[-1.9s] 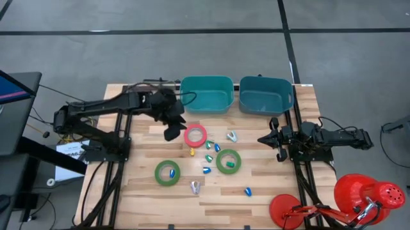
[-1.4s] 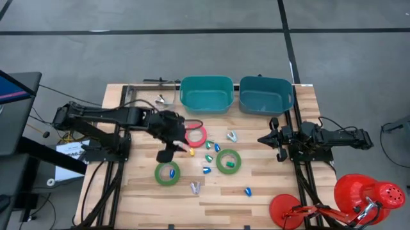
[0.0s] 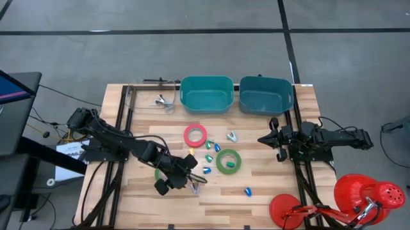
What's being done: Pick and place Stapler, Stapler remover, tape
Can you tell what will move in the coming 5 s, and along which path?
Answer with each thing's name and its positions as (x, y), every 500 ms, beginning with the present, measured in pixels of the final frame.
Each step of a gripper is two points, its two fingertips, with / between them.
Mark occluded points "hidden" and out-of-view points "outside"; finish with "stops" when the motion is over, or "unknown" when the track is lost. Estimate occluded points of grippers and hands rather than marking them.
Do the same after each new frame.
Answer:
lavender staple remover: (195, 187) (195, 187) (195, 187) (195, 187) (195, 187) (195, 187) (195, 187) (195, 187) (195, 187) (195, 186) (196, 174)
robot's left gripper: (191, 182)/(185, 188) (191, 189)/(182, 195) (194, 188)/(187, 194) (195, 185)/(188, 191) (192, 184)/(185, 190) (193, 183)/(186, 189) (195, 184)/(188, 189) (193, 185)/(190, 187) (192, 186)/(191, 187) (192, 186)/(192, 186) (193, 174)/(193, 174)

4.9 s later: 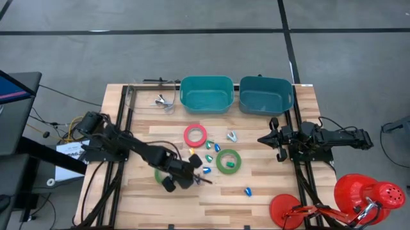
lavender staple remover: (196, 179) (196, 155) (191, 120) (183, 96) (171, 83) (162, 82) (156, 92) (151, 102) (148, 108) stops
robot's left gripper: (193, 178)/(193, 179) (191, 155)/(191, 155) (189, 122)/(189, 122) (179, 99)/(179, 99) (168, 86)/(168, 86) (161, 85)/(161, 85) (154, 97)/(154, 97) (153, 99)/(155, 100) (154, 97)/(159, 101) (160, 100)/(164, 105) (170, 103)/(173, 110)

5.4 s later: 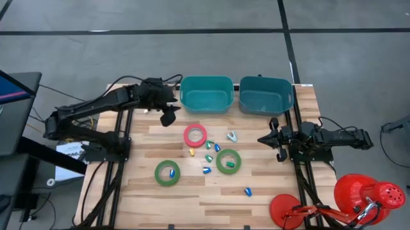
robot's left gripper: (178, 102)/(181, 109) (187, 108)/(189, 115) (190, 116)/(191, 123) (191, 125)/(191, 133) (189, 142)/(186, 150) (180, 157)/(176, 164) (174, 156)/(172, 164) (170, 154)/(168, 166) stops

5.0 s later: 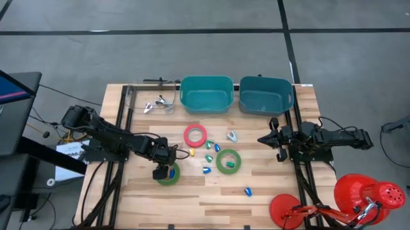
green tape roll: (167, 173) (167, 173) (167, 172) (169, 174) (172, 171) (176, 164) (180, 158) (189, 139) (202, 126) (209, 123) (210, 123)
robot's left gripper: (168, 156)/(168, 168) (168, 158)/(168, 165) (168, 160)/(168, 164) (169, 164)/(168, 167) (173, 164)/(173, 167) (179, 154)/(179, 158) (181, 147)/(181, 150) (188, 123)/(188, 127) (203, 110)/(203, 114) (208, 109)/(208, 113) (208, 109)/(209, 113)

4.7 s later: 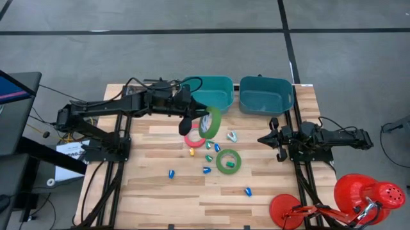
green tape roll: (210, 123) (210, 123) (210, 123) (210, 123) (211, 119) (204, 101) (202, 98) (202, 100) (202, 100) stops
robot's left gripper: (208, 109)/(209, 113) (208, 109)/(209, 113) (208, 109)/(209, 113) (208, 109)/(209, 113) (208, 105)/(209, 109) (201, 89)/(201, 92) (198, 87)/(199, 90) (199, 89)/(199, 92) stops
robot's right gripper: (258, 140)/(258, 140) (263, 134)/(263, 134) (271, 118)/(271, 118) (274, 113)/(274, 113) (257, 110)/(257, 110) (241, 114)/(240, 110) (223, 121)/(221, 109) (205, 122)/(204, 109) (198, 120)/(198, 108) (198, 117)/(198, 111) (198, 117)/(198, 112)

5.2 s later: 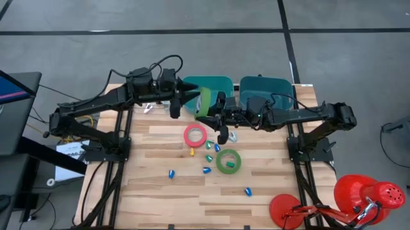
green tape roll: (203, 104) (203, 103) (213, 95) (226, 90) (240, 88) (252, 86) (256, 88) (257, 91) (256, 94) (254, 97) (254, 98)
robot's left gripper: (199, 87)/(200, 93) (195, 84)/(197, 94) (190, 84)/(191, 91) stops
robot's right gripper: (198, 117)/(198, 113) (198, 116)/(198, 112) (207, 107)/(208, 104) (219, 101)/(220, 98) (233, 98)/(235, 95) (245, 92)/(247, 89) (248, 93)/(251, 91) (249, 96)/(252, 94) (246, 100)/(249, 98) (245, 101)/(249, 99) (243, 102)/(251, 97)

